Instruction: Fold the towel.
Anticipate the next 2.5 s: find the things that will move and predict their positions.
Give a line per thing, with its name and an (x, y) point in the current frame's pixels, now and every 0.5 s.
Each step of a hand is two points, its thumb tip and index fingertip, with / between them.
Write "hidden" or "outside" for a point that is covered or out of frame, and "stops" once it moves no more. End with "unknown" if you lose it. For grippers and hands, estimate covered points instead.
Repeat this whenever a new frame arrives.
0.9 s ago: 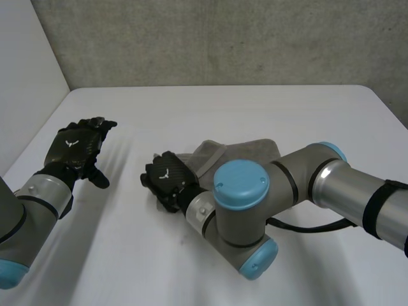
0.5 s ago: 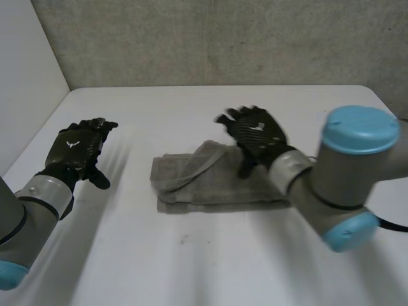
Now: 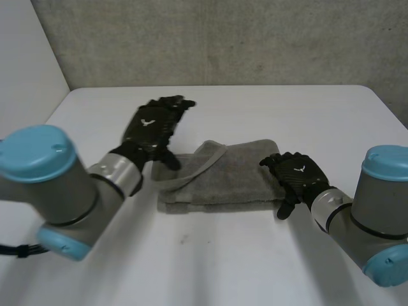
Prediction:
gray towel: (221, 177) (221, 177) (221, 177) (235, 180) (226, 191) (223, 193)
left robot hand: (178, 167)/(194, 103) (195, 181)/(208, 129) (165, 182)/(172, 130) (144, 179)/(151, 120) (139, 182)/(146, 121) (182, 156)/(188, 89)
right robot hand: (280, 217)/(261, 163) (279, 214)/(262, 172) (281, 199)/(270, 175) (284, 156)/(274, 138) (221, 201)/(205, 181) (253, 192)/(232, 140)

